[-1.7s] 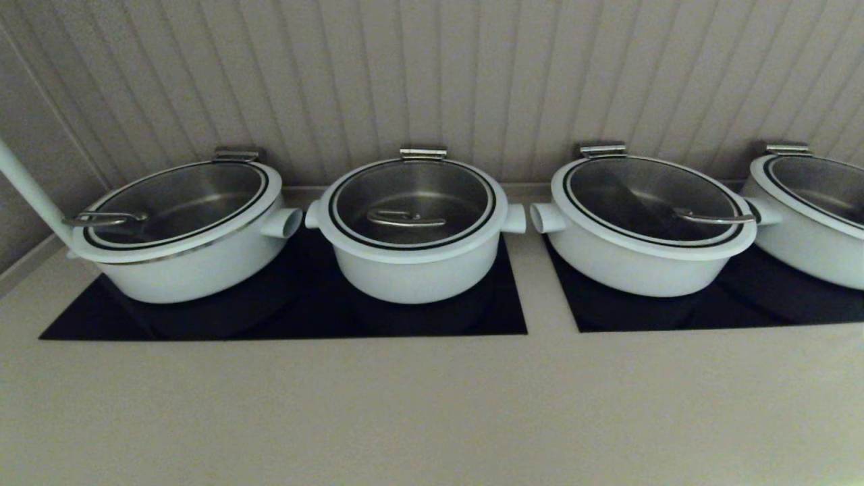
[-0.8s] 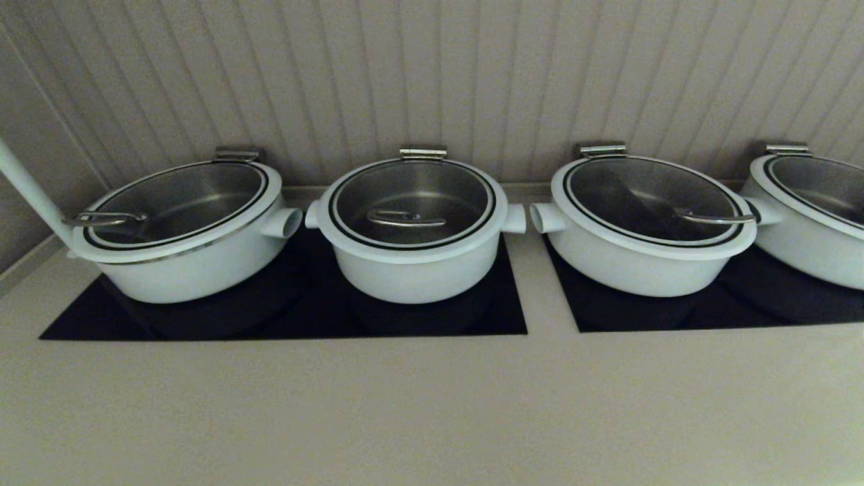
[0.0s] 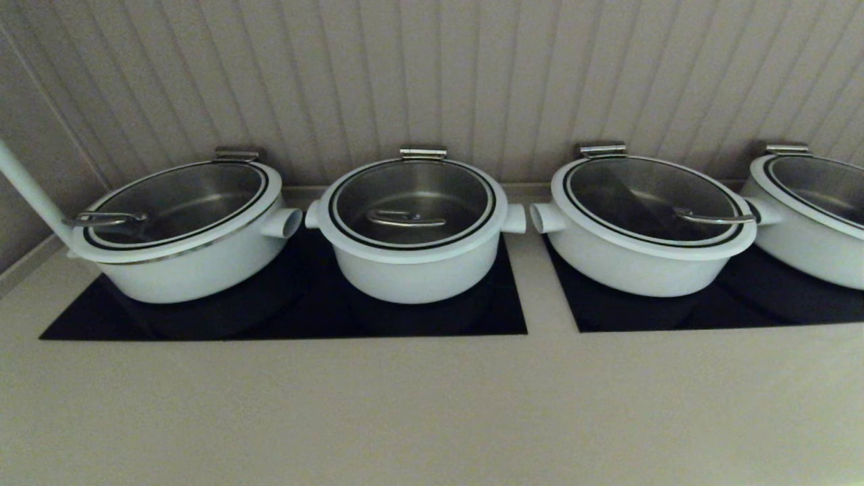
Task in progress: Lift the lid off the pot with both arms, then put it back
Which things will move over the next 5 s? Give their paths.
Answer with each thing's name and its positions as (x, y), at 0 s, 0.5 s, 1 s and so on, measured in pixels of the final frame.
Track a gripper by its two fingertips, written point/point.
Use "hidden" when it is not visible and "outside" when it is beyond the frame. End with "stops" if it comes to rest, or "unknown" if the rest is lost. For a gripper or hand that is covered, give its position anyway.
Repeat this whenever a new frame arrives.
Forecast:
robot's right gripper: outside outside outside outside (770, 323)/(771, 320) (675, 372)/(675, 368) (597, 311)/(597, 307) (540, 261)/(541, 258) (477, 261)/(478, 259) (438, 261)/(440, 259) (431, 237)/(433, 235)

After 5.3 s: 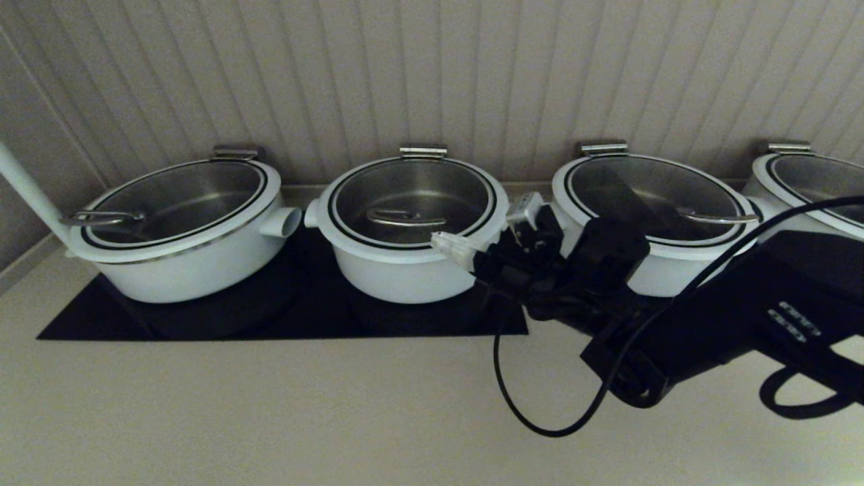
white-rimmed glass pot lid: (412, 207) (412, 207) (412, 207) (412, 207) (412, 207) (412, 204) (412, 198) (411, 194) (411, 191) stops
robot's right gripper: (427, 239)/(429, 237) (410, 218)/(412, 217) (390, 229)/(392, 228) (394, 247)/(395, 245) (399, 247)/(400, 246) (393, 216)/(395, 215) (387, 196)/(389, 195) (390, 185)/(392, 183) (394, 189)/(396, 188) (402, 176)/(403, 175) (401, 170)/(403, 169)

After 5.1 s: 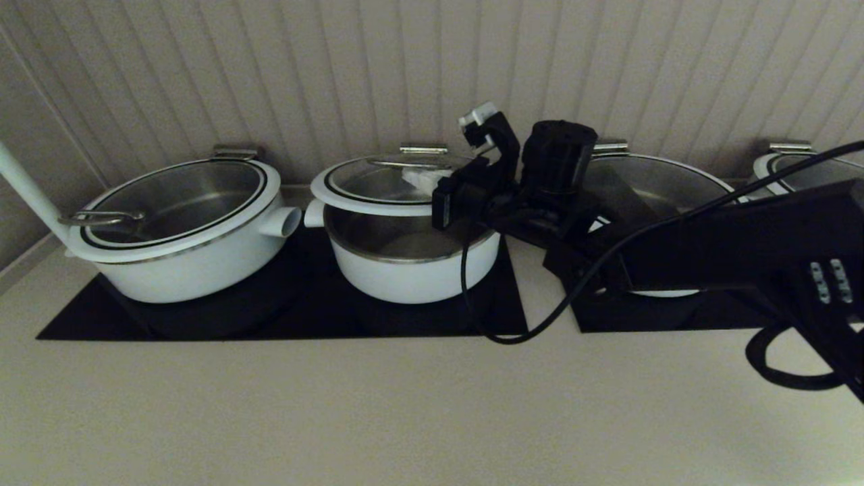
robot's left gripper: outside outside outside (20, 475)/(23, 477) (93, 361)/(96, 363) (229, 319)/(231, 320) (307, 280)/(309, 280) (323, 241)/(324, 242) (342, 226)/(344, 226) (352, 224)/(353, 225) (354, 229)/(355, 229)
robot's right gripper: (401, 170)/(403, 168) (397, 165)/(399, 164) (397, 165)/(398, 163) (397, 163)/(399, 161) (396, 156)/(398, 155) (394, 145)/(396, 144) (390, 142)/(392, 141) (382, 138)/(385, 136) (381, 131)/(383, 130) (386, 107)/(388, 106) (430, 108)/(432, 107)

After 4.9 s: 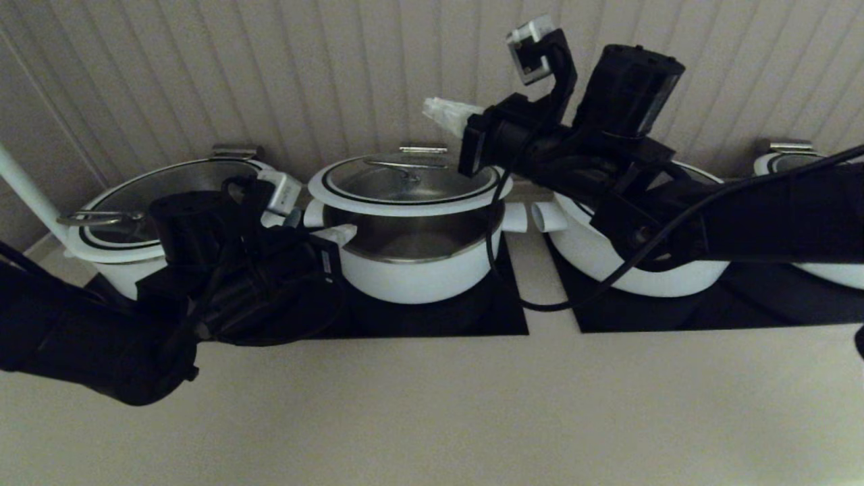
robot's left gripper: (353, 228)/(355, 229) (356, 222)/(358, 223) (353, 216)/(355, 216) (354, 213)/(356, 213) (354, 210)/(356, 210) (351, 209)/(353, 209) (350, 209)/(352, 209) (350, 210)/(352, 210) stops
robot's right gripper: (420, 106)/(422, 105) (489, 140)/(491, 139) (523, 187)/(524, 186) (531, 242)/(533, 240) (516, 287)/(517, 285) (500, 275)/(501, 273) (484, 257)/(486, 256) (474, 239)/(475, 237) (472, 226)/(473, 224) (472, 208)/(473, 207) (468, 193)/(470, 192)

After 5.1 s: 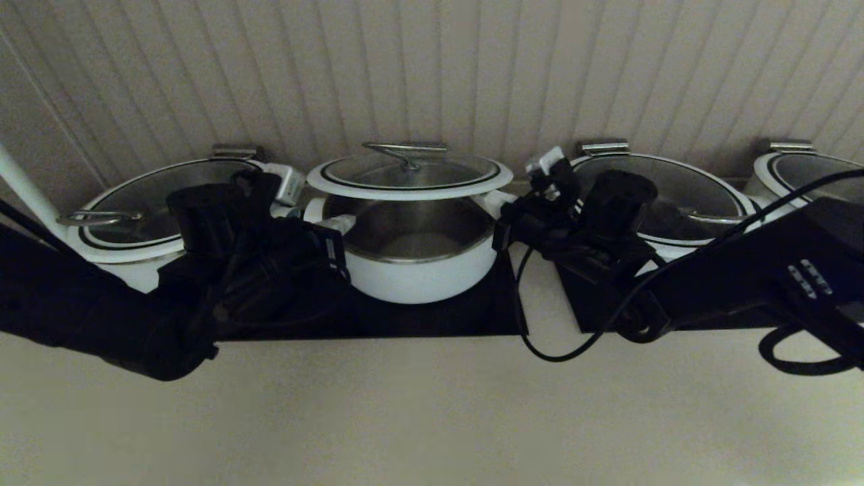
white-rimmed glass pot lid: (410, 175) (409, 172) (409, 161) (409, 156) (409, 151) (409, 146) (409, 142) (409, 137) (409, 135) (409, 129) (409, 122)
robot's left gripper: (351, 219)/(353, 219) (345, 222)/(346, 222) (337, 235)/(339, 236) (323, 254)/(325, 255) (275, 273)/(277, 274) (196, 320)/(199, 320) (129, 357)/(133, 357) (72, 427)/(75, 427) outside outside outside
robot's right gripper: (467, 189)/(469, 188) (467, 183)/(468, 182) (466, 168)/(468, 167) (466, 162)/(468, 161) (465, 155)/(467, 153) (465, 150)/(467, 148) (466, 143)/(467, 142) (467, 133)/(469, 131) (467, 130)/(469, 129) (467, 125)/(469, 124) (467, 107)/(469, 106)

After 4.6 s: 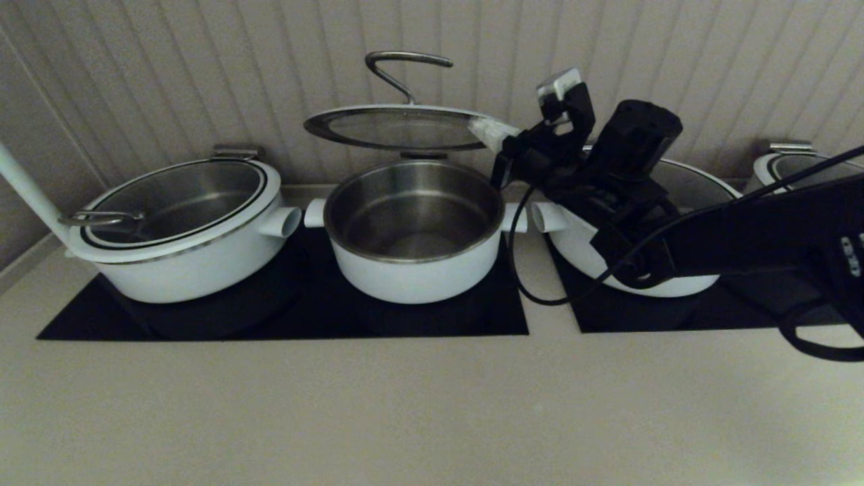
white-rimmed glass pot lid: (409, 127) (409, 121) (411, 112) (412, 104) (412, 100) (412, 97) (413, 94) (413, 92) (412, 99) (410, 111) (411, 111)
robot's right gripper: (467, 119)/(469, 118) (467, 106)/(469, 105) (478, 94)/(480, 93) (480, 86)/(482, 85) (480, 75)/(482, 74) (489, 71)/(491, 70) (493, 72)/(495, 71) (495, 70)/(497, 69) (497, 79)/(499, 78) (504, 95)/(506, 94) (520, 92)/(522, 91)

